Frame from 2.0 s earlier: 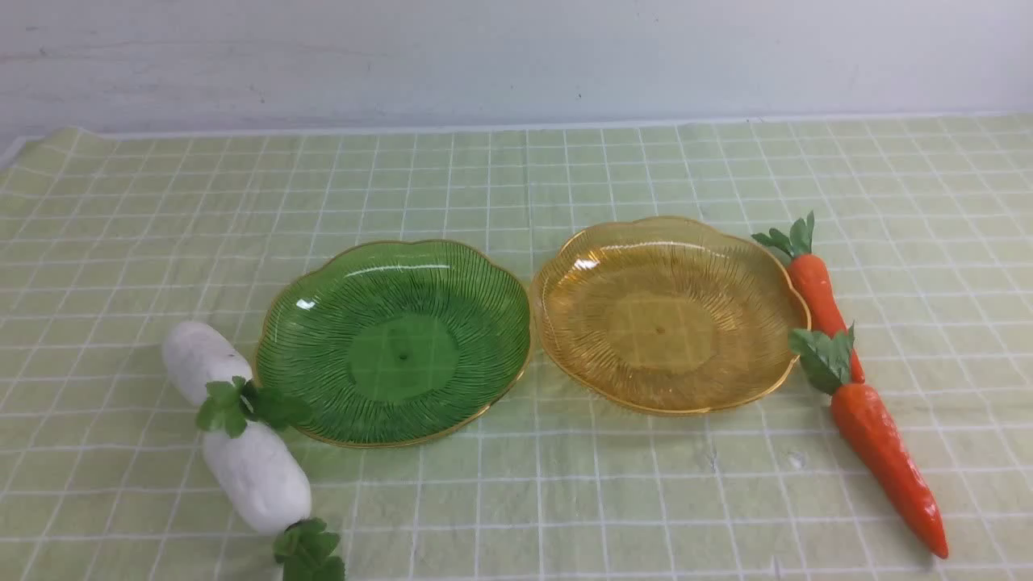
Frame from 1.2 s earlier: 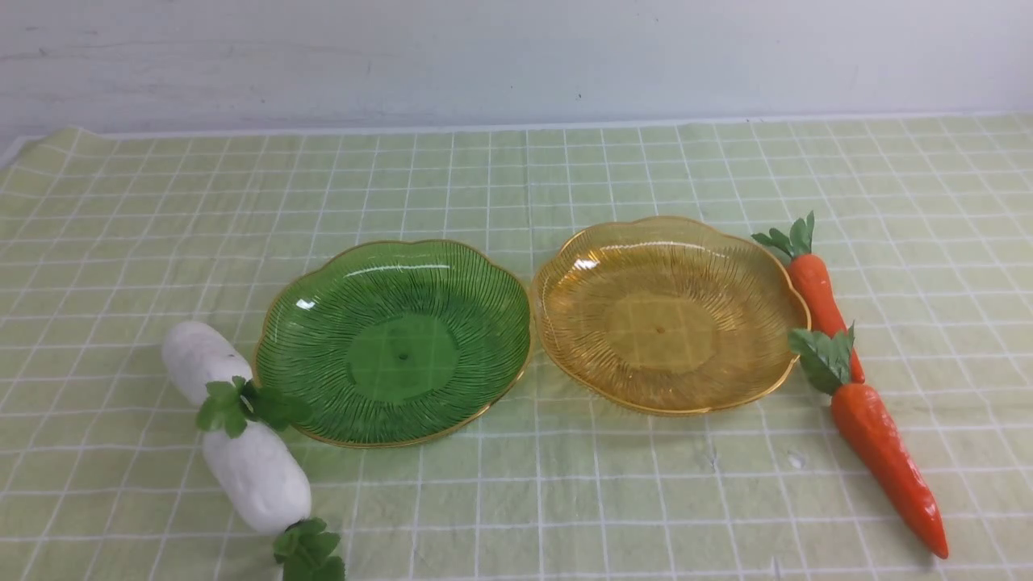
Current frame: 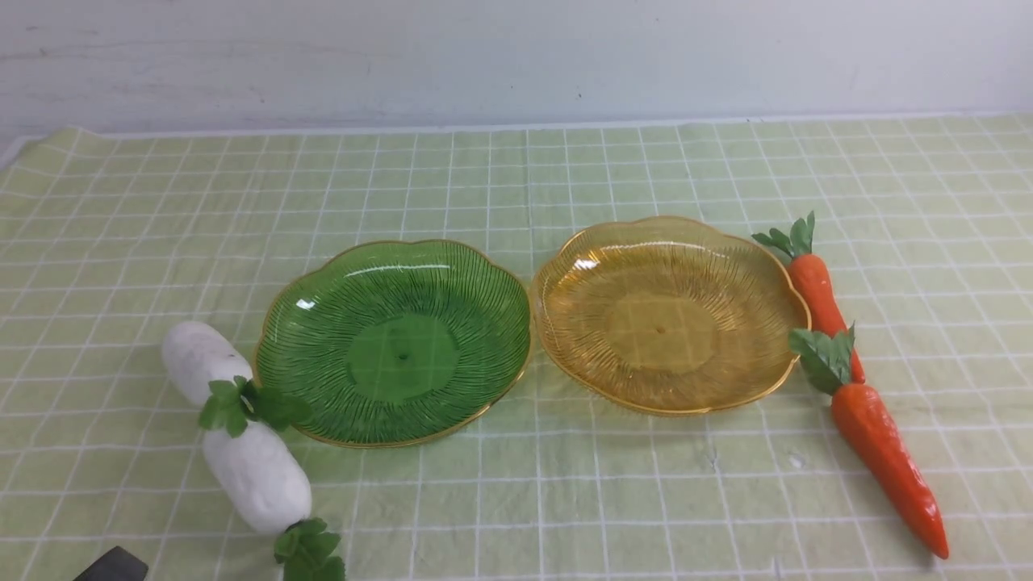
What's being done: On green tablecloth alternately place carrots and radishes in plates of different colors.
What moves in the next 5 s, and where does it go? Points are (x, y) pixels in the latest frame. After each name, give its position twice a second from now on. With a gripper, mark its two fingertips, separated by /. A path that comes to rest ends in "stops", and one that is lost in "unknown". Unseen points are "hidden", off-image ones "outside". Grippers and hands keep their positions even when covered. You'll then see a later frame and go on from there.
orange carrot with leaves: (872, 439) (872, 439) (872, 439) (872, 439) (875, 441) (841, 368) (779, 244) (711, 291) (697, 308) stops
orange carrot with leaves: (818, 297) (818, 297) (818, 297) (818, 297) (818, 297) (818, 297) (818, 297) (818, 297) (818, 297) (820, 297) (881, 208)
robot's left gripper: (127, 570)/(127, 570) outside outside outside outside outside outside outside stops
robot's right gripper: outside outside (1003, 431)/(1008, 430) (898, 440)/(940, 434) (881, 477)/(924, 470) (931, 461)/(959, 457) (802, 285)/(826, 286) (713, 302)/(757, 300) (852, 319)/(906, 307) (852, 385)/(890, 376) (909, 310)/(929, 307)

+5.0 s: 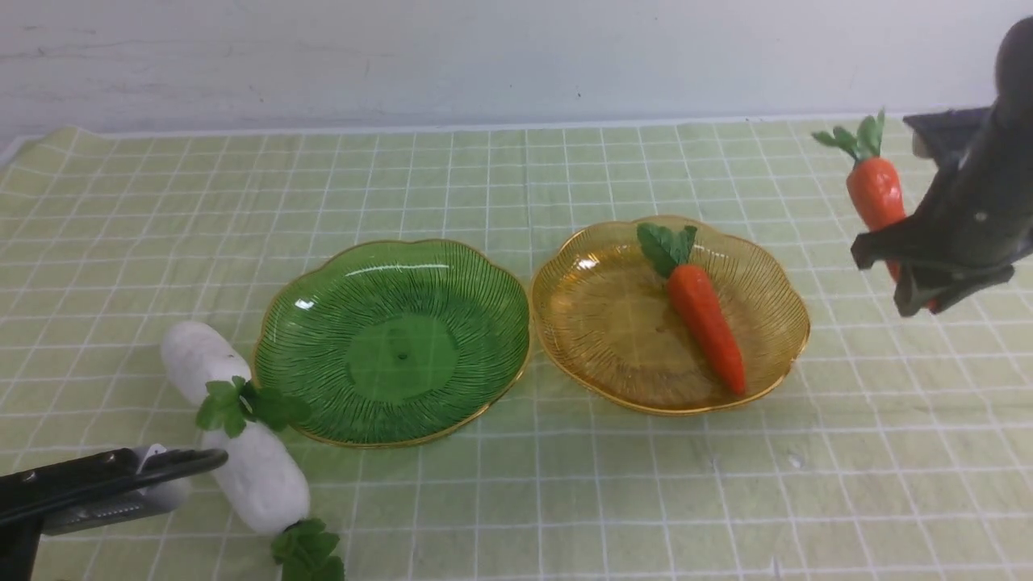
orange carrot with leaves: (881, 208) (748, 277) (711, 296) stops
white radish with leaves: (270, 495) (270, 495) (270, 495) (270, 495) (270, 495) (269, 497) (253, 495) (214, 486) (353, 363) (408, 352) (414, 357)
robot's left gripper: outside outside outside outside/(230, 569) (220, 497)/(274, 475) (226, 490)/(290, 463) (234, 500)/(288, 475) (155, 511)/(224, 494) (326, 329)/(381, 317) (373, 296)/(431, 282) (120, 250)/(185, 218)
robot's right gripper: (909, 310)/(929, 307) (752, 347)/(774, 346) (737, 330)/(797, 326) (880, 344)/(901, 340) (986, 465)/(994, 462) (986, 465)/(993, 462) (985, 462)/(992, 459) (983, 460)/(990, 457) (977, 440)/(984, 438) stops

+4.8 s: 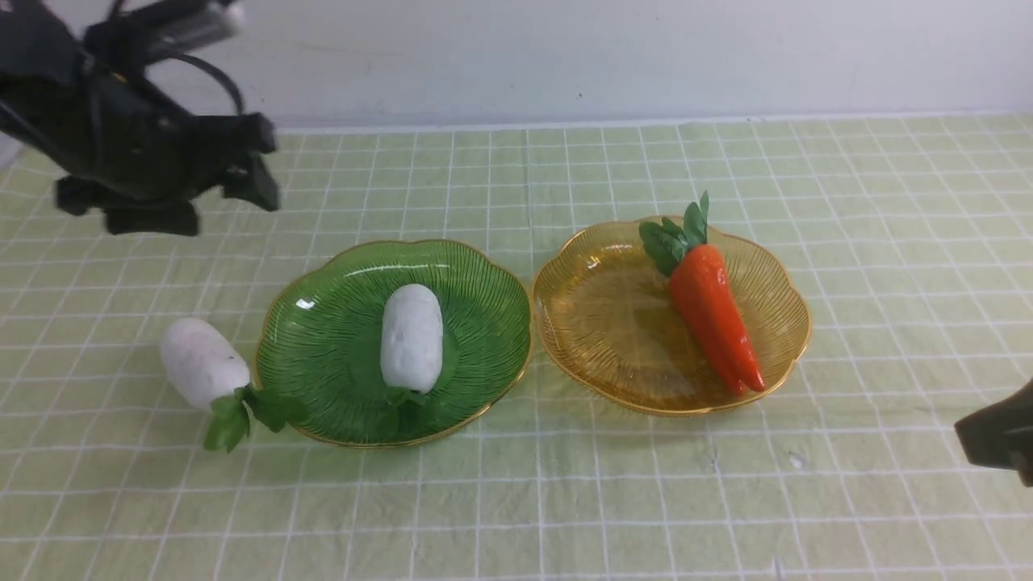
white radish with leaves: (218, 381) (218, 381) (173, 328) (237, 343) (301, 359) (352, 371) stops
robot's left gripper: (209, 220)/(274, 200) (157, 345)/(214, 314) (137, 294)/(191, 277) (317, 296)/(365, 300) (320, 277)/(379, 283) (341, 271)/(350, 272) (345, 272)/(345, 272) (326, 255)/(326, 255) (189, 59)/(189, 59) outside (41, 376)/(41, 376)
robot's right gripper: (977, 440)/(984, 437) (977, 440)/(984, 437) (976, 435)/(983, 433) (1006, 426)/(1014, 423) outside outside outside outside outside stops

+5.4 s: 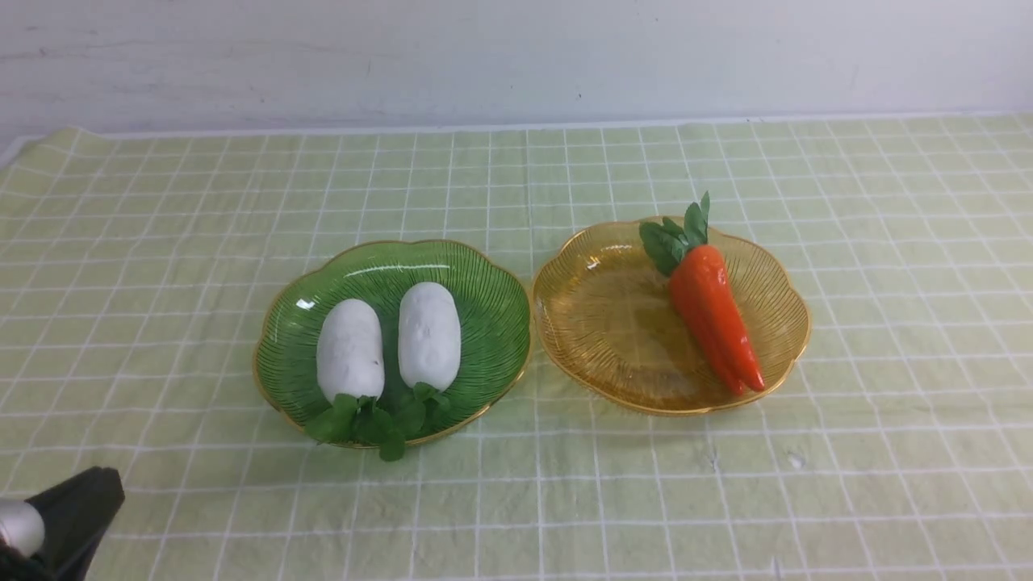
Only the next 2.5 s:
robot's left gripper: (110, 481)/(110, 481) outside outside stops

